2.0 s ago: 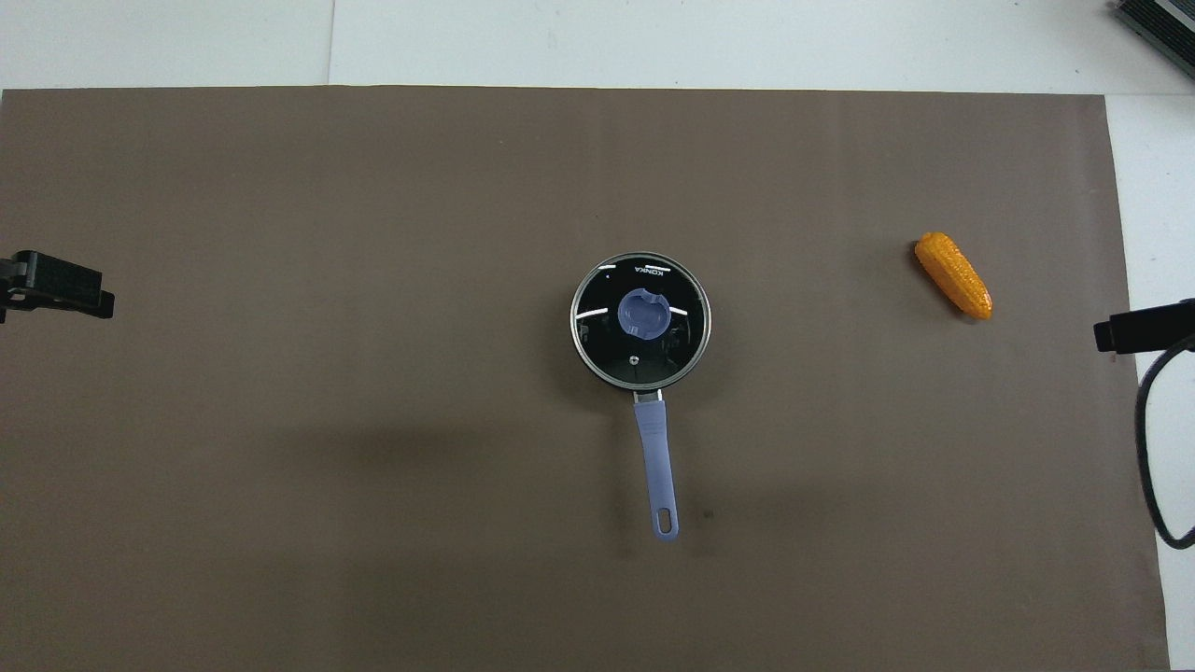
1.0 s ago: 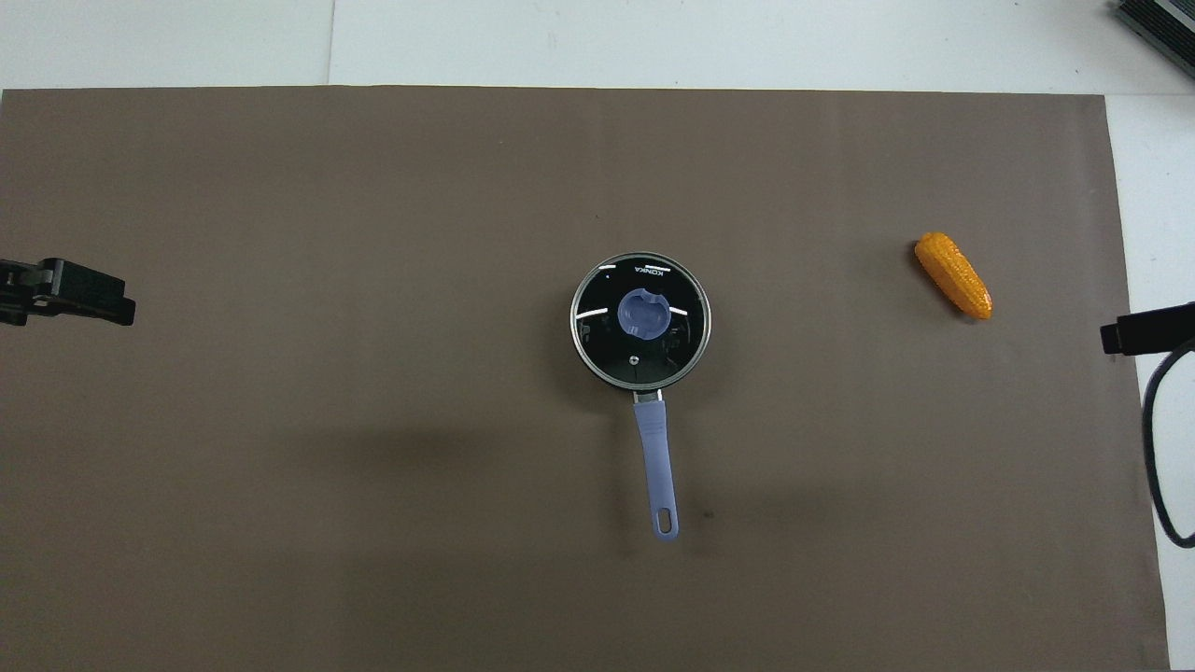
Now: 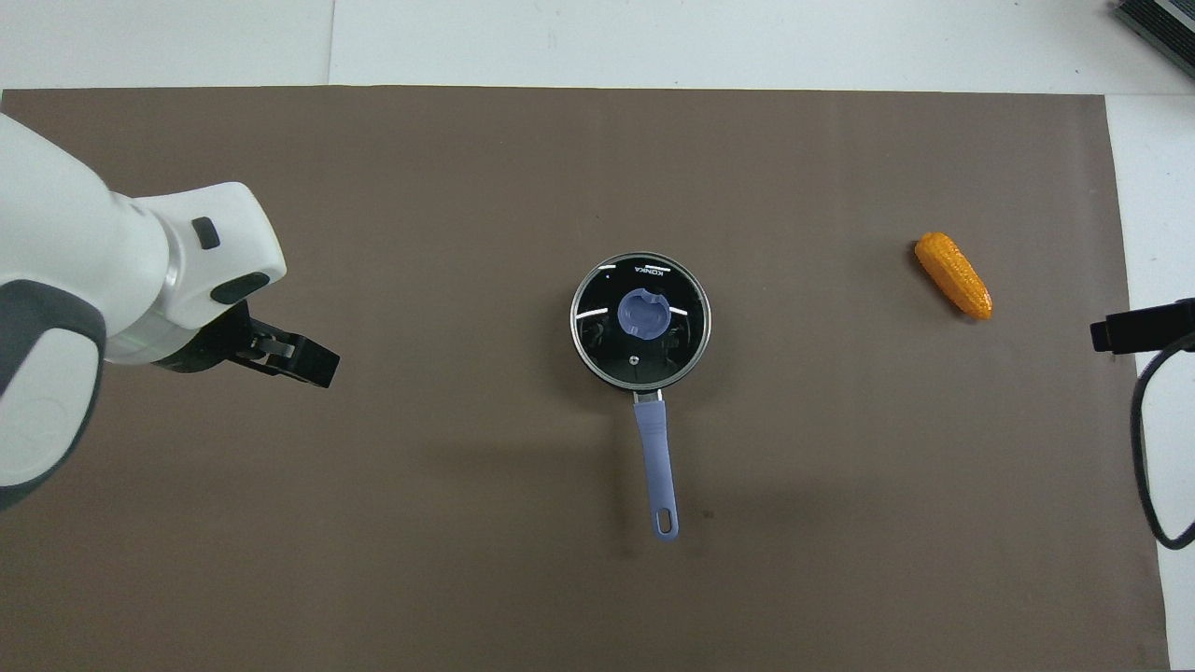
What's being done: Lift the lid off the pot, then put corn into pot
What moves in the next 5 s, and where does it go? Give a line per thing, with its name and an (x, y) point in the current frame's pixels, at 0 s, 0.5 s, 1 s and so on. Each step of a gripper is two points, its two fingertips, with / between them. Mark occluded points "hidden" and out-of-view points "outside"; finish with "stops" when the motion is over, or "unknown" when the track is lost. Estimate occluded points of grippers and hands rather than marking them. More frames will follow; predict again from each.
glass lid with blue knob: (640, 321) (640, 321) (640, 321) (640, 321) (640, 321) (640, 321) (641, 320) (644, 316) (620, 305) (496, 278) (364, 270)
yellow corn cob: (952, 274) (952, 274) (952, 274) (952, 274) (952, 274) (952, 274) (952, 274) (953, 274) (965, 265) (961, 240) (857, 256)
robot's left gripper: (313, 370)/(221, 344) (438, 389)/(357, 350) (577, 381)/(501, 355) (656, 364)/(580, 349) (681, 327)/(608, 313) (678, 323)/(606, 309) (668, 318)/(618, 308) (673, 310)/(622, 299) (624, 293)/(569, 282) (481, 259)/(427, 250) (336, 238)/(284, 228)
robot's right gripper: outside/(1105, 336) outside/(1107, 340) (1112, 264)/(1019, 277) (1014, 249)/(945, 274) (1001, 250)/(953, 297) (982, 248)/(938, 293) (977, 250)/(932, 292) (960, 262)/(942, 278) (989, 239)/(967, 252) (957, 240)/(930, 250) (819, 261)/(790, 269)

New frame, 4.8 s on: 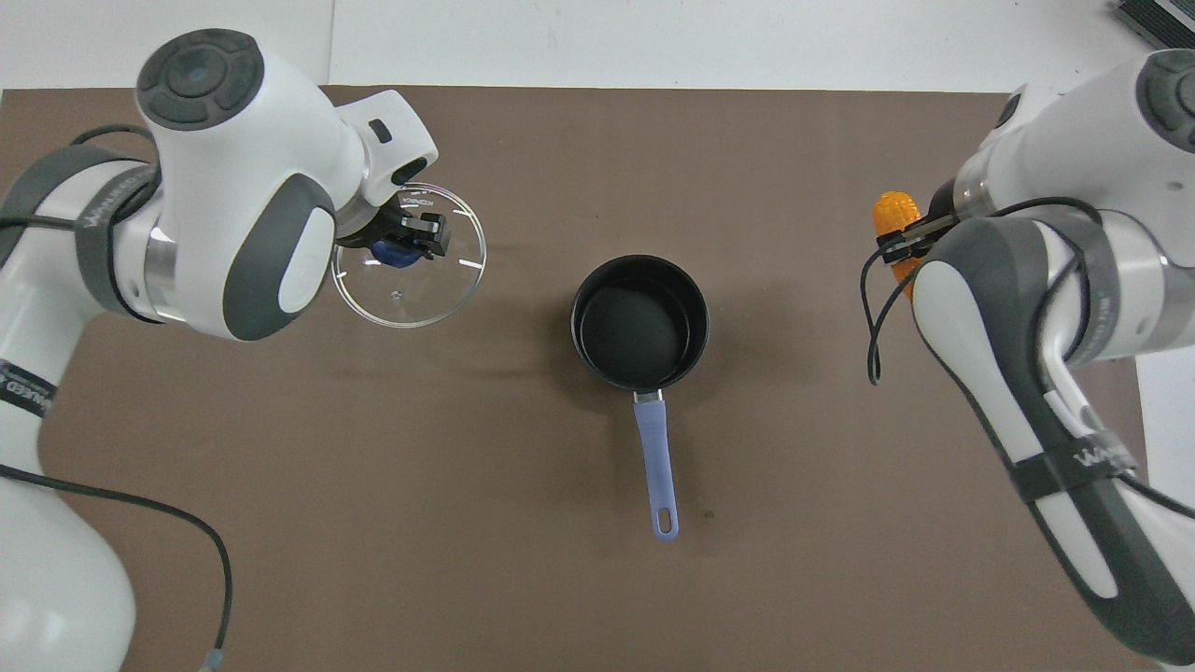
glass lid with blue knob: (409, 256) (275, 298) (184, 341) (201, 385) (223, 413) stops
yellow corn cob: (906, 243) (762, 283) (661, 312) hidden hidden (655, 325) hidden (655, 325) stops
robot's left gripper: (379, 239)/(327, 230) (234, 257)/(185, 243) (187, 346)/(141, 335) (213, 397)/(168, 386) (228, 414)/(183, 403) (217, 385)/(148, 374) (208, 322)/(131, 321) (188, 286)/(101, 287) (134, 274)/(39, 277) (123, 301)/(24, 311) (108, 325)/(5, 335)
robot's right gripper: (868, 252)/(840, 261) (734, 292)/(705, 299) (664, 315)/(638, 322) (650, 329)/(625, 336) (650, 319)/(626, 325) (657, 318)/(616, 328) (705, 282)/(636, 294) (865, 247)/(783, 251) (1013, 287)/(919, 291) (1121, 309)/(1019, 308) (1174, 339)/(1063, 338)

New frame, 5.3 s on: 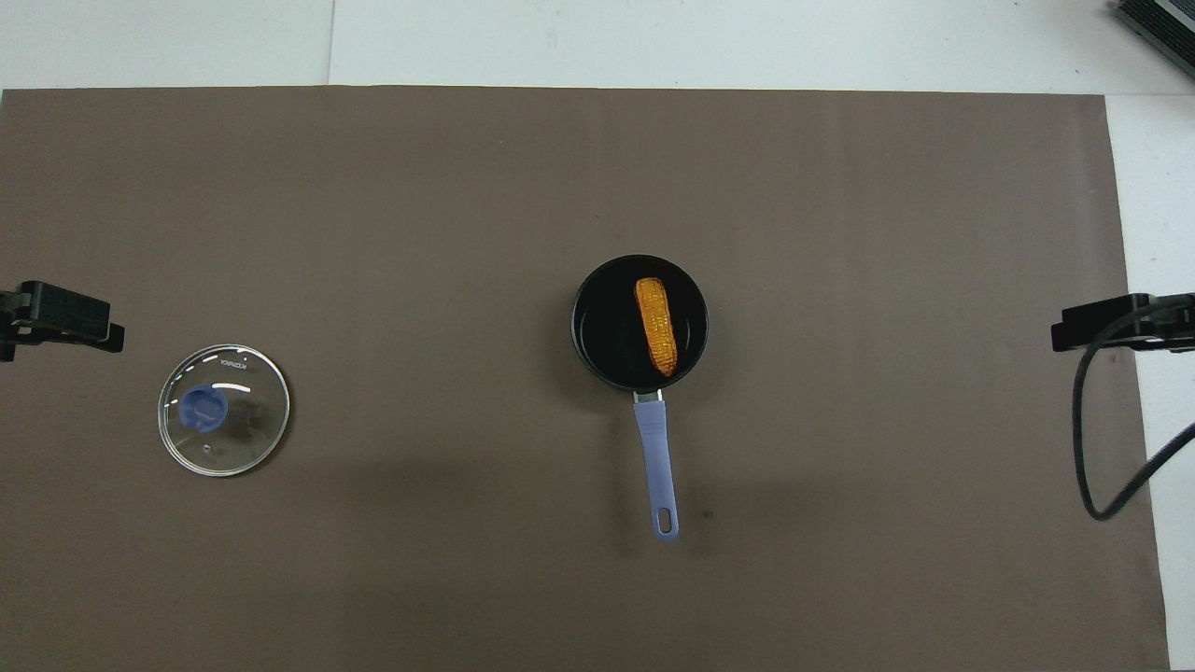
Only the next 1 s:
robot's left gripper: (109, 337)/(5, 348) (93, 325)/outside (96, 323)/outside

